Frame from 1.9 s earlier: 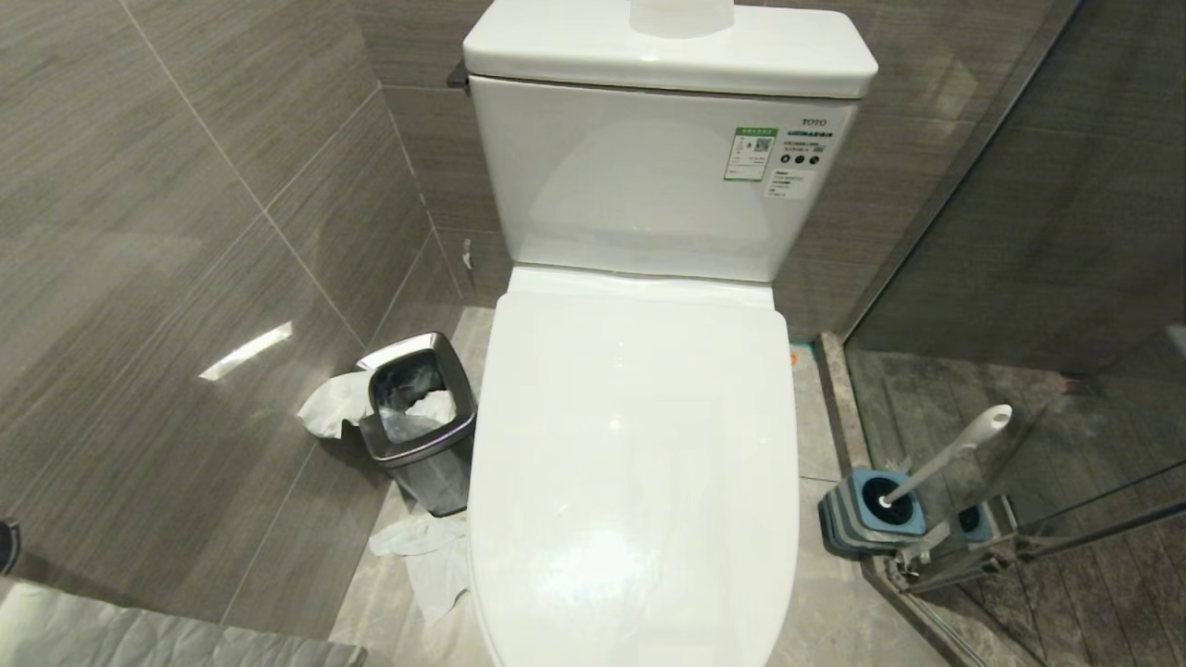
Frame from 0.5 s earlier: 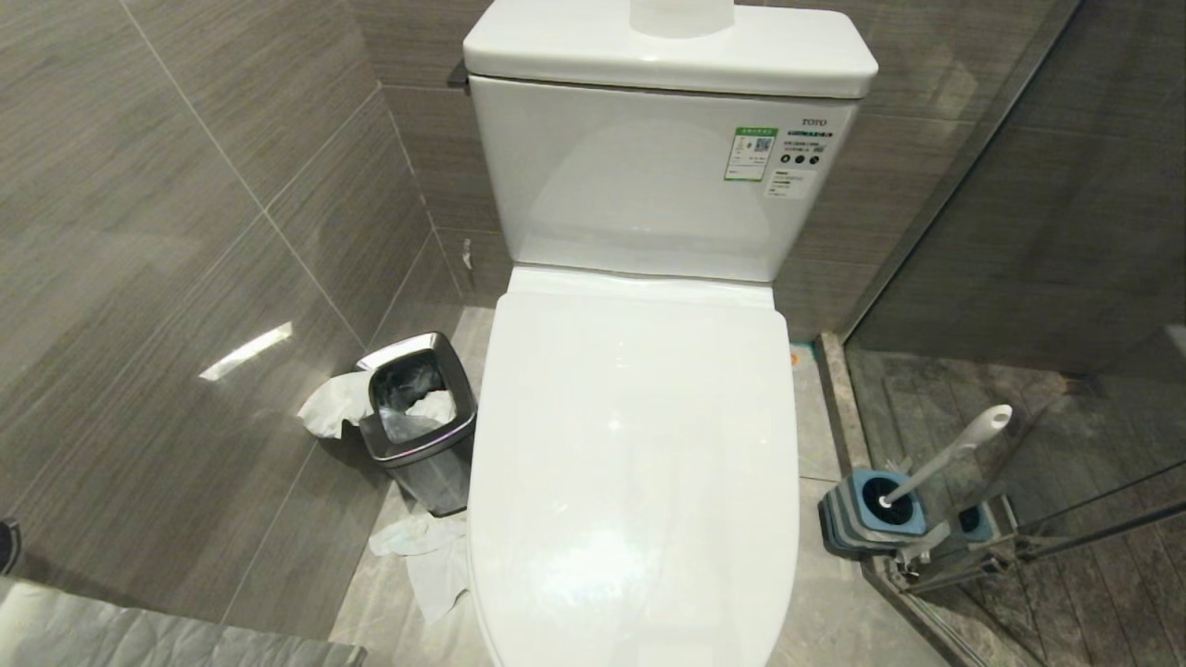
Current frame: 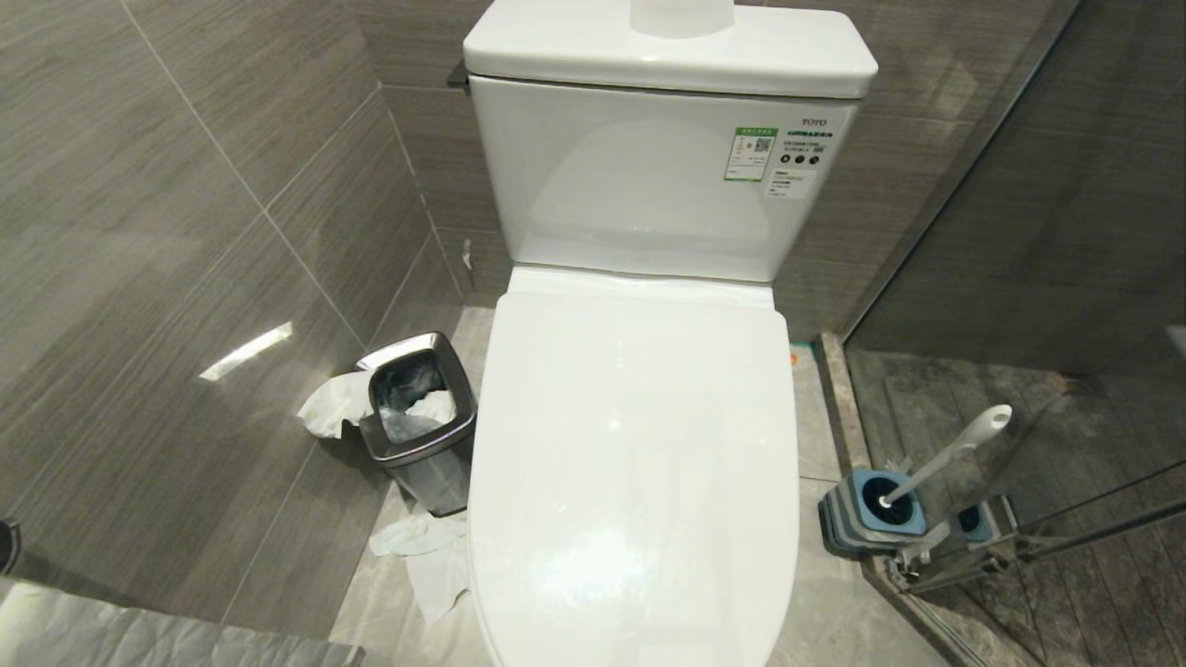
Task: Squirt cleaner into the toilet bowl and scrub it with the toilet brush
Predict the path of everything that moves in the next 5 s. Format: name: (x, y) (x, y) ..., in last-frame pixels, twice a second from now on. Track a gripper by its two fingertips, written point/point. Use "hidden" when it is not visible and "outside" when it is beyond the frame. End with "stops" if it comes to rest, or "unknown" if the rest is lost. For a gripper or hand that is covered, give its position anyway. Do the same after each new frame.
robot's left gripper: outside outside outside outside outside outside outside (148, 317)/(151, 318) (279, 346)/(282, 347) (355, 399)/(356, 400) (396, 453)/(397, 453)

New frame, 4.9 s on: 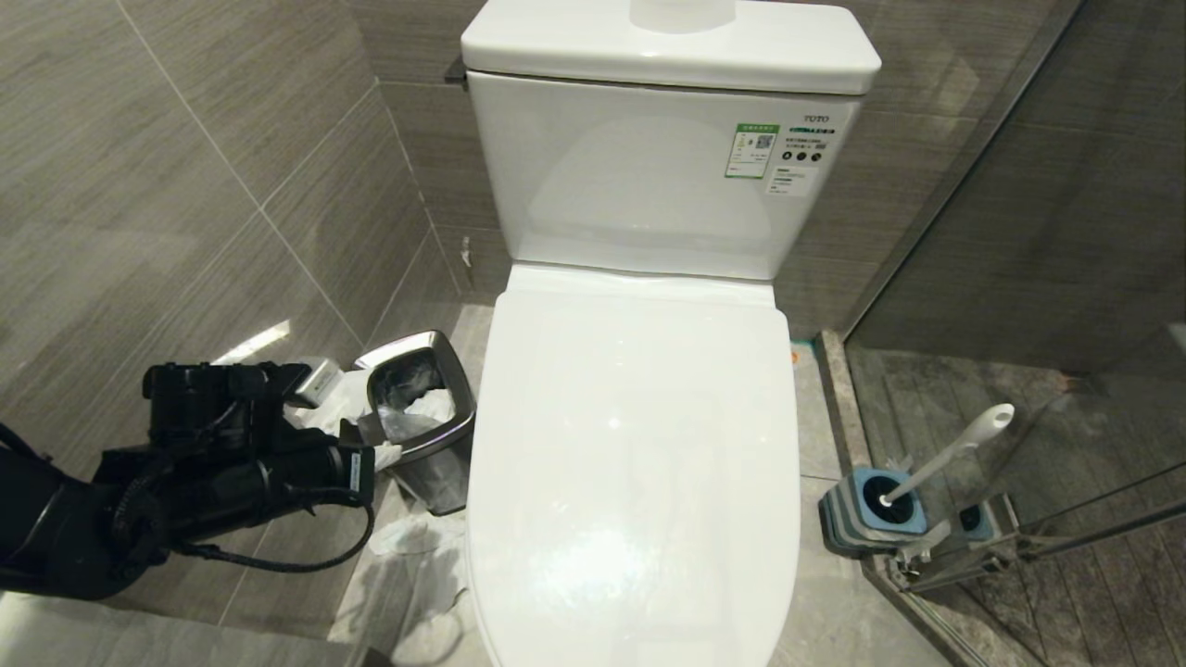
robot's left gripper: (390, 451)/(392, 451) (412, 446)/(413, 446) (412, 467)/(413, 467) (407, 519)/(407, 518) (473, 551)/(474, 551) (477, 559)/(478, 558) (469, 562)/(480, 557) (430, 547)/(443, 534) (433, 565)/(445, 552) (451, 603)/(462, 596) (462, 596)/(478, 590)

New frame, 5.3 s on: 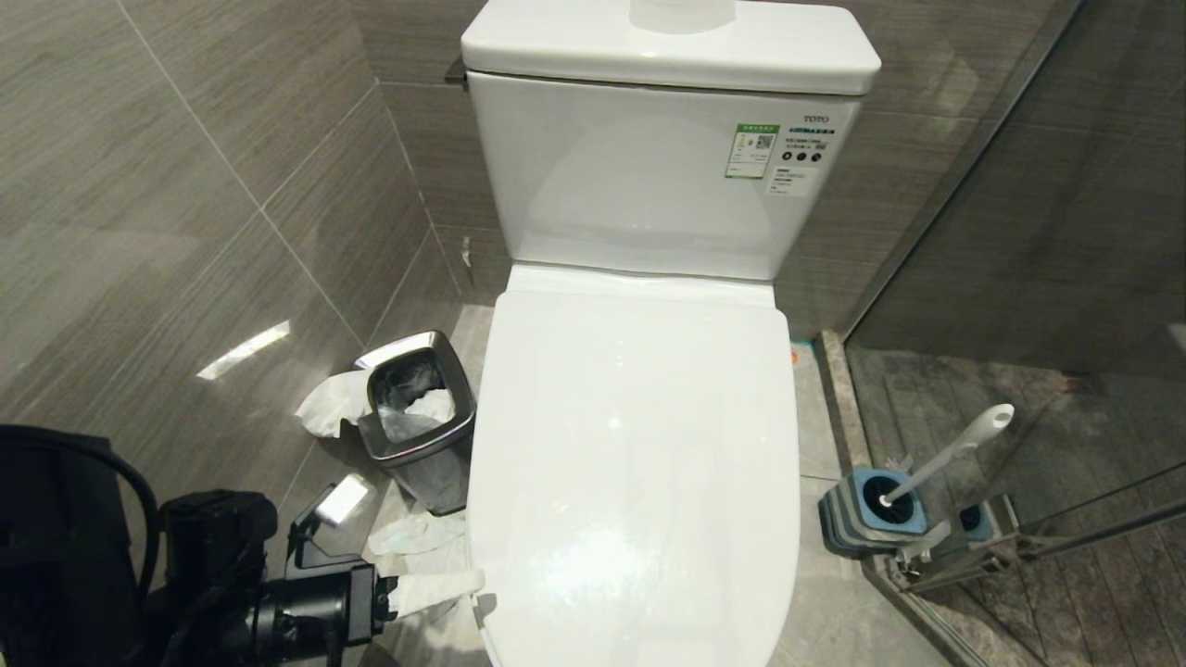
white toilet lid: (632, 497) (632, 497) (634, 498) (636, 498) (636, 498) (637, 499) (639, 500) (642, 500) (644, 499) (647, 492) (650, 478)
robot's left gripper: (465, 588)/(482, 581) (468, 583)/(488, 580) (475, 600)/(501, 610) (497, 619)/(524, 635) (505, 609)/(530, 624) (508, 576)/(524, 567) (505, 569)/(517, 558) (508, 575)/(516, 569) (505, 561)/(509, 568) (510, 514)/(509, 534) (509, 474)/(506, 492)

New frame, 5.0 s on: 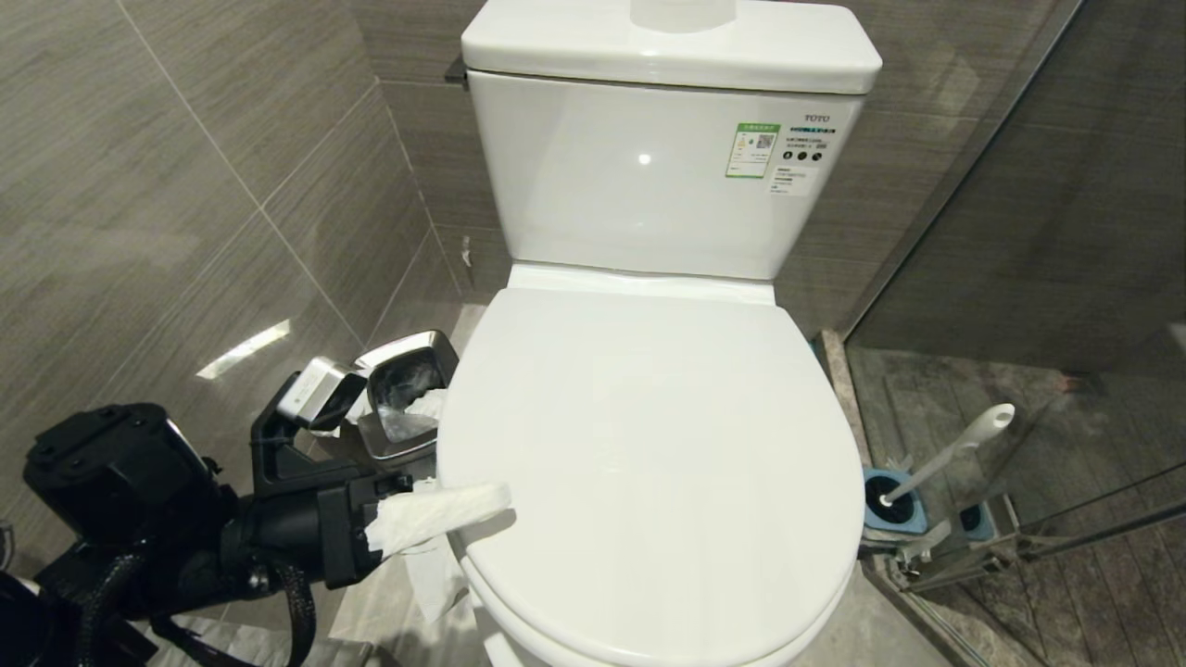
white toilet lid: (650, 478) (656, 443) (660, 404) (664, 361) (672, 272) (678, 187) (679, 140) (676, 129) (672, 121) (665, 125) (663, 130)
white toilet seat ring: (650, 495) (656, 463) (660, 428) (664, 387) (672, 296) (678, 206) (679, 155) (675, 139) (670, 128) stops
robot's left gripper: (509, 474)/(506, 492) (508, 429)/(497, 430) (499, 404)/(481, 399) (494, 369)/(459, 349) (493, 292)/(440, 242) (495, 199)/(437, 127) (502, 152)/(473, 109) (516, 132)/(525, 117) (533, 123)/(568, 114) (537, 123)/(586, 121) (534, 113)/(587, 111)

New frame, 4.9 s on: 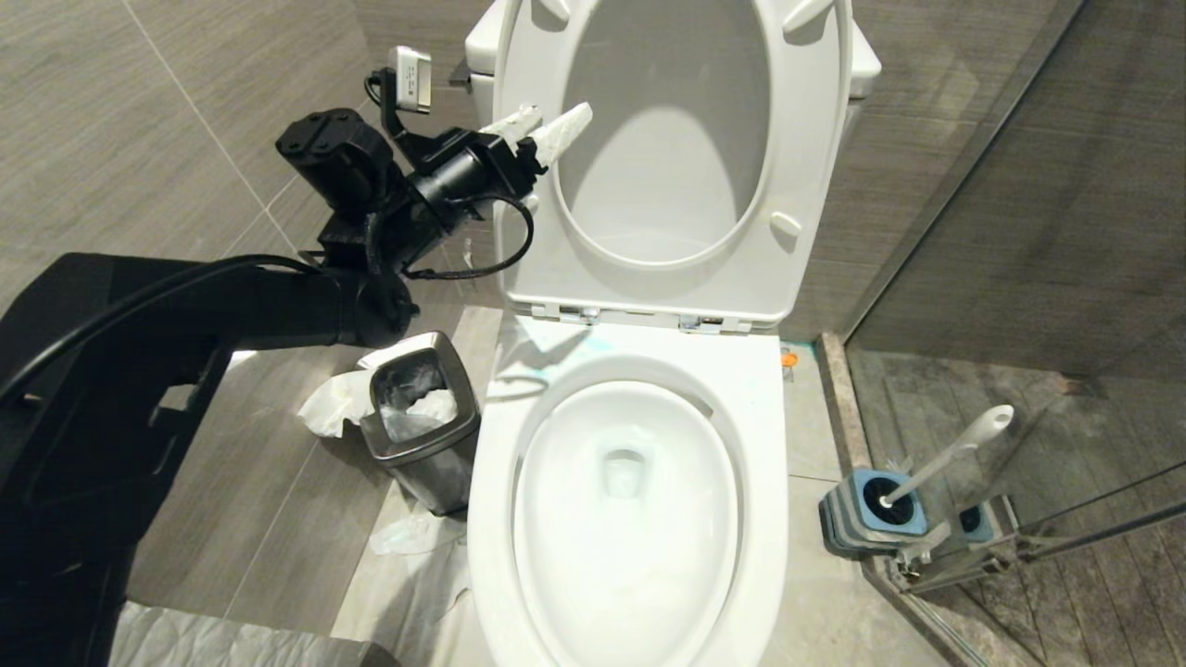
robot's left gripper: (533, 113)/(586, 112) (527, 75)/(577, 45) (499, 43)/outside (420, 71)/outside (317, 220)/outside (277, 352)/(263, 199) (285, 375)/(321, 322) (280, 360)/(341, 316) (259, 333)/(316, 290) (247, 273)/(250, 271) outside/(1, 103)

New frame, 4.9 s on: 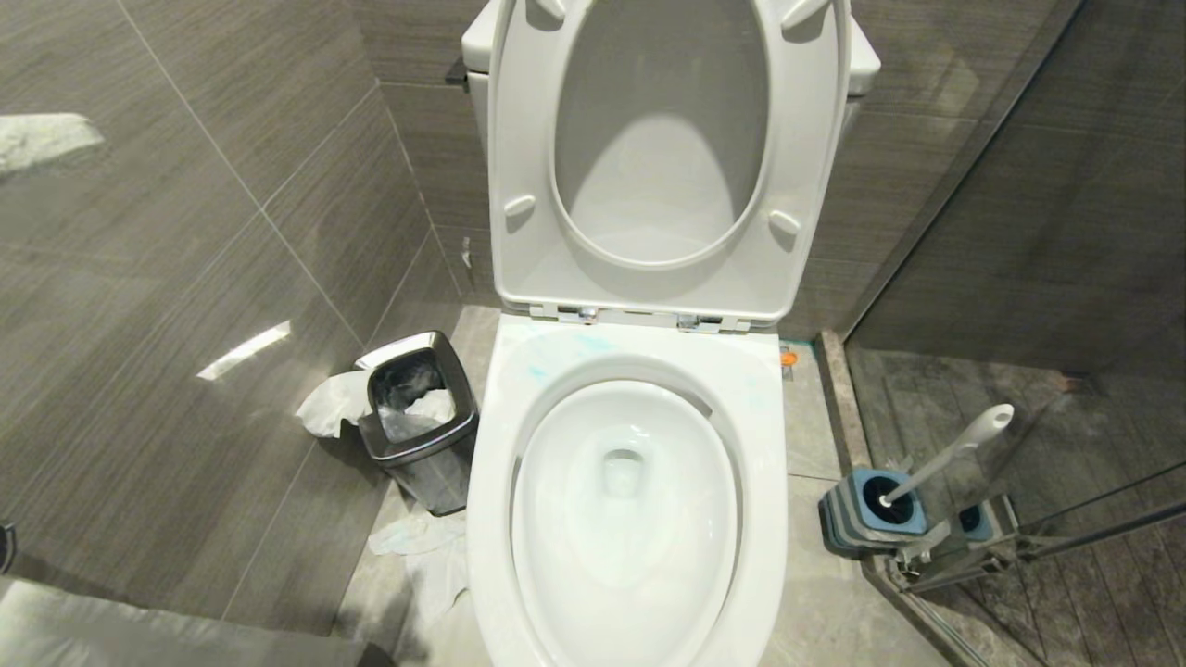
robot's left gripper: (82, 133)/(84, 131) outside outside outside outside outside outside stops

